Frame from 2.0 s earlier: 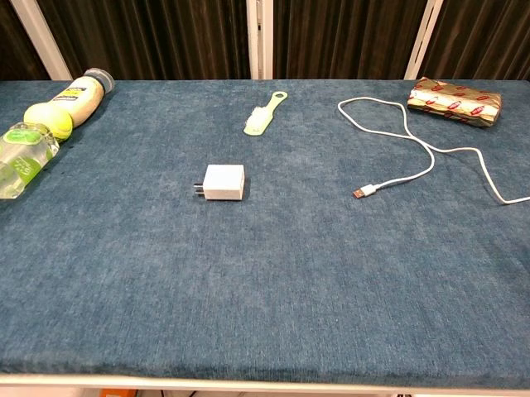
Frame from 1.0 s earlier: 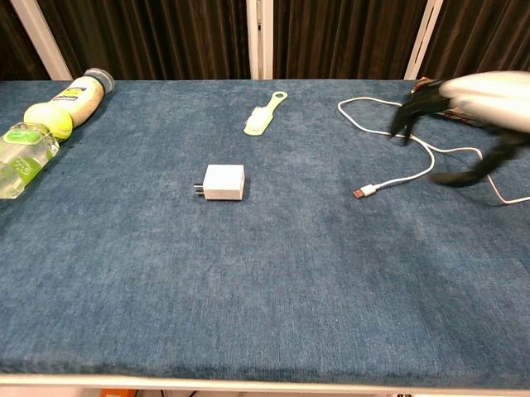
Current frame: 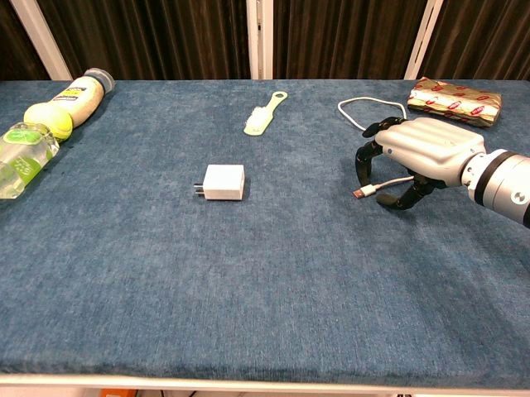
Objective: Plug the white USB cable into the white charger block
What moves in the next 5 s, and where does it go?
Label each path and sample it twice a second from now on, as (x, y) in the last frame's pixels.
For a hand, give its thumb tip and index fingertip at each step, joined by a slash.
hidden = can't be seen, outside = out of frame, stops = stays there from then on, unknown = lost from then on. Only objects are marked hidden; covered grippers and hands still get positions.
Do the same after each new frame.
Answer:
white USB cable: (423, 146) (423, 146) (423, 146) (424, 146) (427, 144) (435, 136) (444, 130) (447, 131) (449, 133) stops
left robot hand: outside outside outside outside (0, 157)/(17, 98) (93, 187)/(130, 126) (186, 206)/(223, 157) (206, 209)/(235, 167) (216, 206)/(240, 170) (214, 203)/(238, 170) (215, 195)/(235, 162)
right robot hand: (378, 198)/(365, 184) (376, 196)/(367, 186) (373, 197)/(366, 187) (377, 193)/(370, 183) (392, 179)/(383, 170) (421, 135)/(412, 122) (455, 107)/(445, 95) (465, 113)/(455, 100) (472, 117)/(462, 105) (478, 120)/(468, 108) (475, 125)/(465, 114)

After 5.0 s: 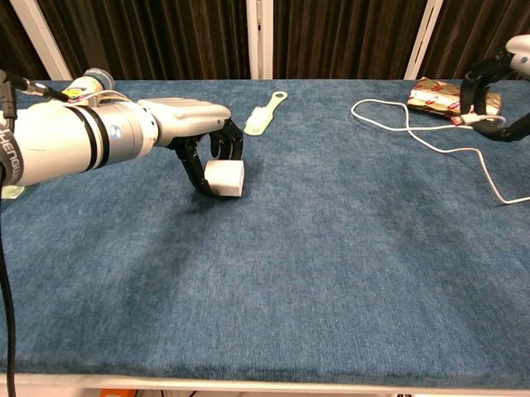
white charger block: (223, 178) (223, 159) (237, 140) (250, 133) (260, 132) (264, 131) stops
white USB cable: (449, 136) (422, 138) (402, 139) stops
left robot hand: (215, 195)/(235, 162) (218, 178)/(233, 142) (237, 159)/(245, 121) (250, 152)/(254, 113) (260, 151)/(263, 111) (265, 150)/(267, 111) (266, 148)/(269, 111) stops
right robot hand: (475, 125)/(465, 114) (375, 132)/(366, 122) (300, 135)/(292, 125) (299, 134)/(293, 124) (296, 132)/(290, 121) (296, 132)/(289, 120) (294, 135)/(289, 123) (291, 136)/(287, 124) (292, 139)/(286, 125) (299, 139)/(290, 122) (300, 134)/(298, 125)

